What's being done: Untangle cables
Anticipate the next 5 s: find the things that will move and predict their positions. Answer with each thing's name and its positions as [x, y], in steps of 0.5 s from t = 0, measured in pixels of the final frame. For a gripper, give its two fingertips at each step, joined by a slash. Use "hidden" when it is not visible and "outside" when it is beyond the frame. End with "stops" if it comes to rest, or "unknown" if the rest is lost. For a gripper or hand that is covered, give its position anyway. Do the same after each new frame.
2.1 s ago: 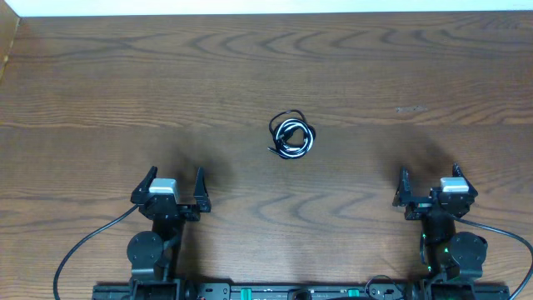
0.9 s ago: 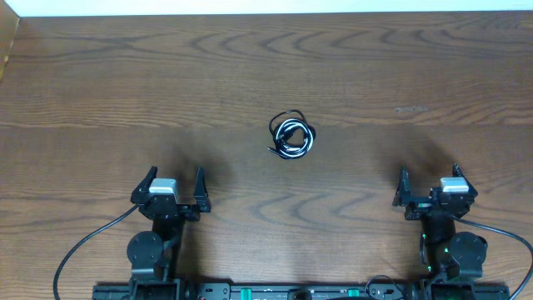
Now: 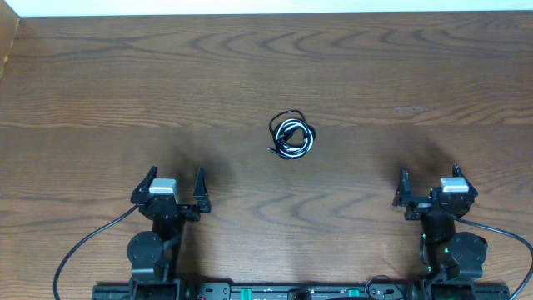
robot's left gripper: [157, 168]/[201, 169] [157, 167]/[200, 169] [140, 154]/[191, 158] [132, 129]/[191, 144] [194, 116]/[233, 127] [216, 143]/[250, 138] [228, 154]/[261, 144] [231, 150]/[263, 140] [231, 147]/[262, 138] [240, 149]/[274, 143] [239, 147]/[274, 143]
robot's right gripper: [403, 168]/[451, 167] [392, 166]/[440, 156] [390, 177]/[446, 155] [375, 154]/[419, 122] [350, 127]/[364, 120] [311, 144]/[340, 147] [306, 137]/[322, 140] [307, 135]/[318, 138] [304, 138]/[313, 140] [306, 142]/[314, 143] [309, 142]/[309, 142]

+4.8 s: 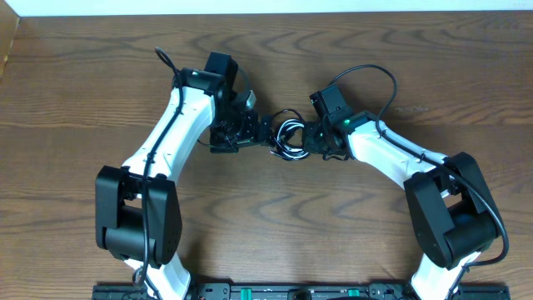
white cable: [293, 138] [291, 139] [295, 122] [300, 120] [294, 125] [276, 142] [272, 154] [291, 149] [286, 149] [285, 148] [287, 140]
black cable: [291, 133] [289, 134] [292, 123] [295, 125] [289, 131] [272, 145] [269, 156] [287, 151] [283, 151] [280, 150] [278, 145]
black cable: [293, 138] [290, 140] [294, 125] [299, 122] [294, 128] [277, 145] [275, 159] [294, 154] [291, 155] [290, 154] [290, 149]
robot's left gripper: [238, 148]/[274, 144] [238, 149]/[273, 143] [246, 150]/[281, 142] [246, 150]/[277, 135] [262, 146]/[284, 129] [266, 142]/[268, 141] [252, 148]/[254, 147] [281, 137]/[282, 137] [283, 134]/[284, 133] [283, 130]/[283, 130] [288, 125]/[289, 124]
robot's right gripper: [309, 142]/[310, 142] [303, 141]/[303, 141] [302, 115]/[302, 115] [306, 124]/[306, 124] [298, 122]/[298, 122] [294, 125]/[294, 125] [320, 127]/[320, 127] [312, 122]/[334, 128] [309, 133]/[309, 133] [293, 129]/[307, 132] [300, 137]/[300, 137]

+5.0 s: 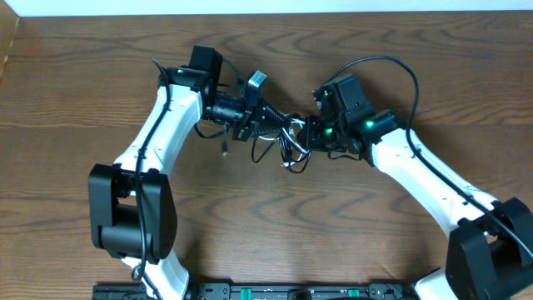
white cable: [287, 140] [286, 154] [286, 147] [284, 143] [265, 160] [254, 173] [254, 174] [260, 176] [265, 166] [269, 131] [270, 133]
black cable: [278, 145] [288, 152] [291, 137] [293, 135] [272, 176] [257, 205] [257, 205] [255, 207] [257, 194] [269, 146] [267, 151]
black cable: [290, 149] [279, 164] [277, 163] [283, 164] [272, 177] [263, 186] [264, 186] [267, 190] [269, 181] [275, 142] [273, 148]
robot's left gripper: [288, 125]/[289, 124] [260, 148]/[261, 147] [244, 155]/[269, 141] [263, 139]/[277, 126] [227, 152]/[234, 147] [254, 138]/[255, 137] [221, 172]/[258, 159] [239, 176]/[256, 172] [252, 164]/[253, 164] [259, 120]/[261, 119] [265, 121]/[266, 121]
robot's right gripper: [300, 137]/[300, 137] [307, 131]/[307, 131] [307, 121]/[307, 121] [295, 109]/[295, 109] [335, 113]/[335, 113] [340, 112]/[359, 118] [336, 114]/[356, 122] [334, 120]/[357, 127] [325, 126]/[347, 134] [298, 122]/[315, 125] [276, 131]/[287, 130]

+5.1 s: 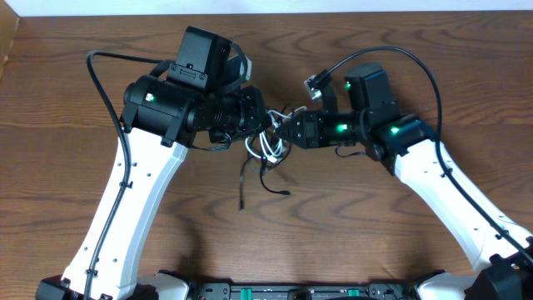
white cable: [271, 136] [300, 138] [304, 141] [291, 144] [286, 147] [284, 149] [282, 151] [310, 169] [321, 177] [321, 178] [316, 178]
black cable: [266, 155] [290, 150] [295, 150] [286, 154] [284, 156] [283, 158] [283, 160] [282, 163] stops
black cable: [272, 152] [301, 149] [305, 152] [292, 158] [289, 160] [287, 162] [286, 163] [301, 170] [307, 172] stops
robot's left gripper: [268, 122]/[269, 122] [211, 145]/[234, 136] [223, 134]/[255, 124] [243, 135]/[273, 130] [247, 134]/[277, 131] [258, 134]/[271, 133] [267, 127]/[268, 127] [264, 106]/[266, 106] [254, 109]/[256, 109] [237, 125]/[239, 124] [237, 126]/[238, 125]
robot's right gripper: [277, 131]/[286, 131] [313, 134]/[313, 134] [288, 120]/[288, 120] [291, 127]/[291, 127] [290, 126]/[290, 126] [279, 131]/[279, 131] [284, 133]/[285, 133] [306, 126]/[339, 138] [304, 129]/[334, 137] [303, 140]/[327, 140] [302, 151]/[302, 151]

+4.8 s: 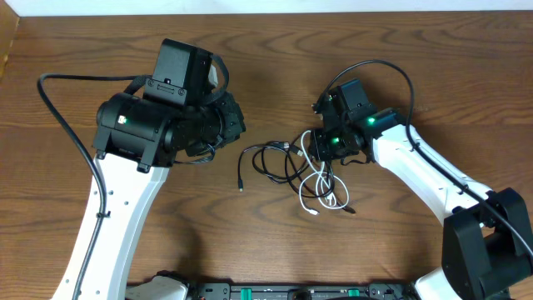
white cable: [322, 178] [306, 179] [309, 179] [311, 178] [309, 171] [306, 155] [305, 167] [308, 169] [308, 168] [306, 157] [315, 147]
black cable: [281, 164] [274, 166] [277, 165] [278, 165] [279, 163] [287, 152] [285, 157] [285, 160] [284, 160] [290, 136] [333, 92]
black cable: [308, 172] [301, 175] [302, 174] [303, 174] [304, 171] [307, 161] [297, 163] [295, 165] [295, 165] [302, 149] [320, 138]
robot's right gripper: [310, 150]/[312, 149] [287, 126]/[295, 123] [313, 132]/[329, 132] [309, 146]/[326, 141] [311, 145]/[311, 145] [309, 115]/[309, 115] [284, 112]/[301, 107] [316, 133]/[357, 135] [337, 155]/[348, 155] [317, 115]/[317, 115] [363, 44]/[363, 44]

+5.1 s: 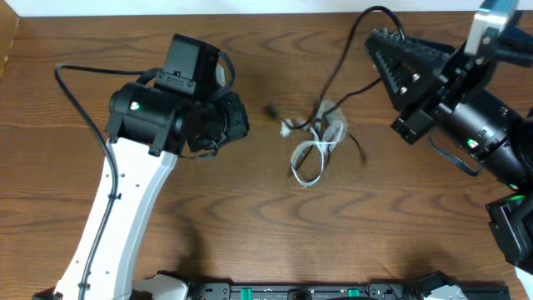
white cable: [317, 146] [362, 182] [362, 182] [362, 182] [362, 182] [362, 182] [362, 183] [353, 183] [348, 182] stops
black cable: [343, 83] [343, 67] [338, 75] [332, 81] [335, 76] [336, 77] [336, 88] [315, 78] [293, 76] [234, 46] [185, 25]
black cable: [324, 137] [346, 168] [346, 168] [346, 168] [346, 168] [346, 168] [346, 168] [341, 170] stops
robot's left gripper: [235, 129]/[246, 125] [240, 130]/[248, 128] [285, 130]/[312, 143] [284, 98]/[313, 117] [299, 97]/[325, 118] [319, 109]/[331, 122] [324, 113]/[325, 114] [328, 26]/[329, 27] outside outside outside
robot's right gripper: [371, 39]/[371, 39] [365, 10]/[365, 10] [367, 6]/[367, 6] [349, 6]/[349, 6] outside outside [369, 9]/[369, 10] [404, 79]/[424, 100] [363, 116]/[392, 129] [348, 121]/[376, 130] [317, 121]/[345, 125]

